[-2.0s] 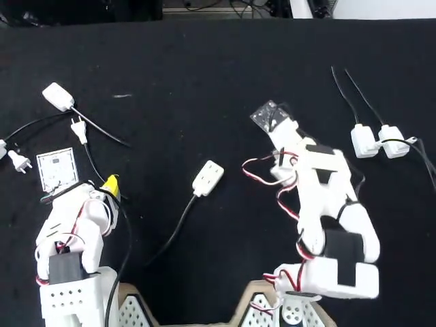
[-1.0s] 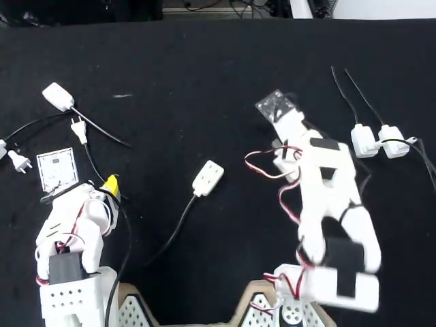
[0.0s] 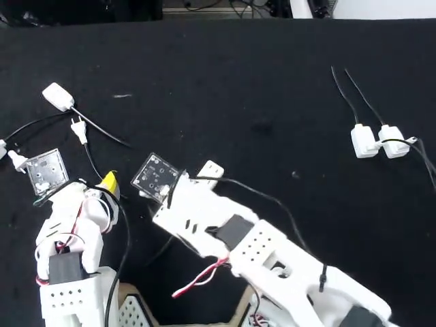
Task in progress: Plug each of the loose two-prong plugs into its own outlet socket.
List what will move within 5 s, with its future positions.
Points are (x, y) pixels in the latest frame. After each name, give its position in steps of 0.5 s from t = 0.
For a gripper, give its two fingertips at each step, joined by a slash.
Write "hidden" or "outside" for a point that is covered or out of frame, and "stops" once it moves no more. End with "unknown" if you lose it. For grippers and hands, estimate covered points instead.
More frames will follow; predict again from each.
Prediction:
left gripper: (113, 172)/(107, 176) (131, 172)/(123, 177) (134, 170)/(125, 176) (131, 171)/(122, 177) (129, 172)/(121, 178) (127, 173)/(120, 178) (127, 173)/(119, 178) (127, 175)/(119, 179) (119, 175)/(112, 180) (109, 174)/(103, 179) (117, 174)/(110, 179)
right gripper: (150, 208)/(141, 193) (143, 217)/(134, 200) (150, 223)/(138, 202) (148, 230)/(134, 202) (148, 233)/(133, 202) (148, 234)/(132, 202) (148, 234)/(132, 203) (148, 234)/(131, 204) (161, 220)/(145, 191) (180, 200)/(166, 174) (159, 211)/(145, 189)

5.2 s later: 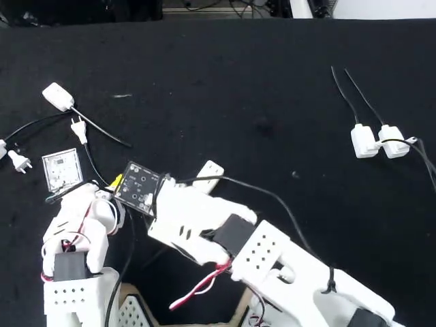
right gripper: (144, 219)/(128, 197) (142, 219)/(127, 196) (141, 218)/(126, 195) (141, 217)/(126, 195) (141, 217)/(127, 194) (153, 209)/(138, 184) (204, 193)/(206, 170) (207, 166)/(218, 165) (207, 155)/(222, 163) stops

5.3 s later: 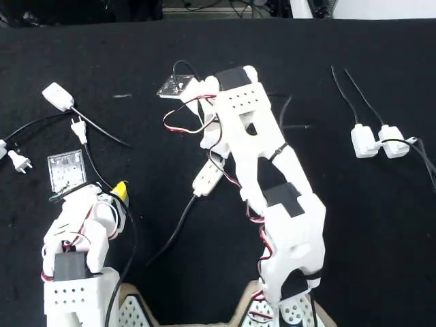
white outlet socket with black cord: (207, 180) (206, 179) (200, 180) (197, 182) (196, 188) (196, 188) (197, 188) (199, 187) (204, 191) (208, 194) (215, 200)
left gripper: (125, 181)/(117, 185) (125, 181)/(117, 185) (125, 181)/(117, 185) (125, 181)/(117, 185) (125, 181)/(117, 185) (147, 185)/(139, 187) (170, 184)/(161, 186) (194, 183)/(184, 184) (215, 187)/(205, 187) (213, 177)/(203, 178) (214, 176)/(205, 179)
right gripper: (208, 156)/(224, 163) (207, 154)/(224, 162) (200, 157)/(216, 165) (198, 159)/(215, 167) (204, 176)/(221, 187) (218, 164)/(232, 166) (253, 182)/(266, 182) (287, 200)/(300, 199) (308, 211)/(320, 208) stops

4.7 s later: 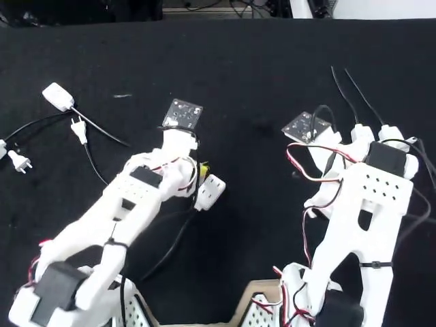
white outlet socket with black cord: (208, 194) (219, 204) (221, 206) stops
left gripper: (207, 167)/(198, 170) (219, 183)/(209, 185) (205, 201)/(196, 202) (172, 209)/(163, 210) (173, 211)/(164, 212) (178, 213)/(170, 214) (181, 215)/(172, 215) stops
right gripper: (308, 211)/(320, 208) (305, 215)/(317, 213) (260, 206)/(274, 207) (222, 206)/(237, 212) (219, 198)/(237, 204) (218, 197)/(237, 203) (222, 194)/(239, 201) (223, 184)/(239, 193) (224, 185)/(240, 194) stops

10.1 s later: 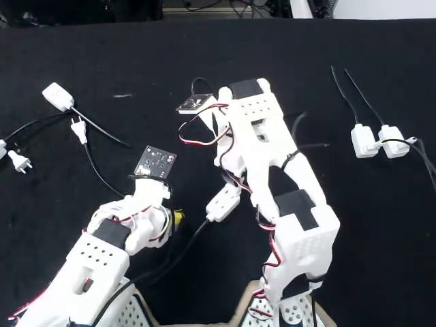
white outlet socket with black cord: (222, 204) (219, 207) (217, 210) (216, 213) (215, 217) (217, 220) (221, 223) stops
left gripper: (183, 215)/(174, 215) (183, 215)/(174, 215) (182, 215)/(174, 215) (182, 217)/(173, 217) (181, 219)/(172, 218) (181, 221)/(172, 220) (181, 222)/(172, 221) (181, 219)/(172, 219) (153, 202)/(144, 204) stops
right gripper: (225, 184)/(240, 193) (221, 188)/(237, 197) (217, 192)/(235, 201) (215, 198)/(233, 207) (213, 204)/(231, 212) (216, 215)/(233, 221) (219, 228)/(236, 232) (218, 234)/(234, 236) (219, 228)/(235, 229) (250, 208)/(261, 209) (236, 198)/(249, 204)

